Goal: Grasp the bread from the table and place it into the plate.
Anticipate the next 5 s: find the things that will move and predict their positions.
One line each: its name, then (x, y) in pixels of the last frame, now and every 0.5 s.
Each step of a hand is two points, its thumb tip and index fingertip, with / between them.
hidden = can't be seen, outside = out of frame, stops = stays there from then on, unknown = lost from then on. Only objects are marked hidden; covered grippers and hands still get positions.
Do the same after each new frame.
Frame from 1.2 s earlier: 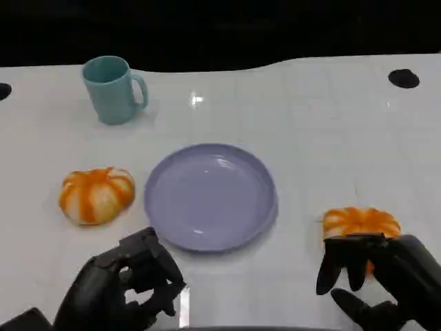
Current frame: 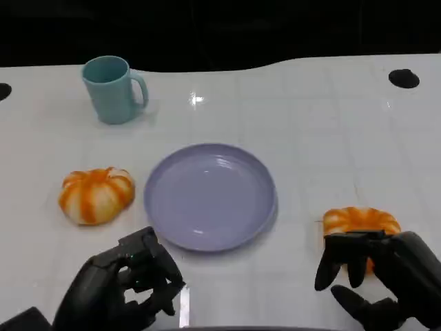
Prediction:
orange striped bread roll: (362, 240) (362, 240) (362, 240) (362, 240) (362, 240) (357, 235) (354, 206) (328, 184) (261, 173) (230, 178) (209, 191)
left robot hand: (183, 283)/(172, 314) (184, 283)/(172, 314) (184, 283)/(172, 314) (185, 282)/(173, 313) (187, 282)/(174, 312) (187, 283)/(175, 314) (191, 285)/(178, 316) (194, 288)/(180, 318) (195, 290)/(181, 320) stops
right robot hand: (333, 288)/(319, 288) (349, 287)/(323, 247) (365, 286)/(328, 205) (366, 282)/(328, 201) (362, 276)/(327, 205) (347, 264)/(321, 216) (342, 239)/(323, 202) (314, 219)/(300, 186) (249, 206)/(235, 174) (221, 206)/(197, 167) (218, 207)/(190, 158)

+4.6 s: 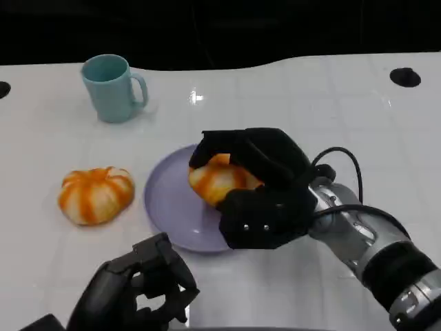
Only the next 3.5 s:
orange striped bread roll: (226, 179) (205, 194) (187, 206) stops
right robot hand: (218, 206)/(192, 165) (218, 208)/(190, 156) (225, 213)/(195, 151) (263, 231)/(235, 173) (303, 247)/(284, 234) (318, 269)/(305, 262) (328, 281)/(317, 276) (333, 285)/(320, 279)

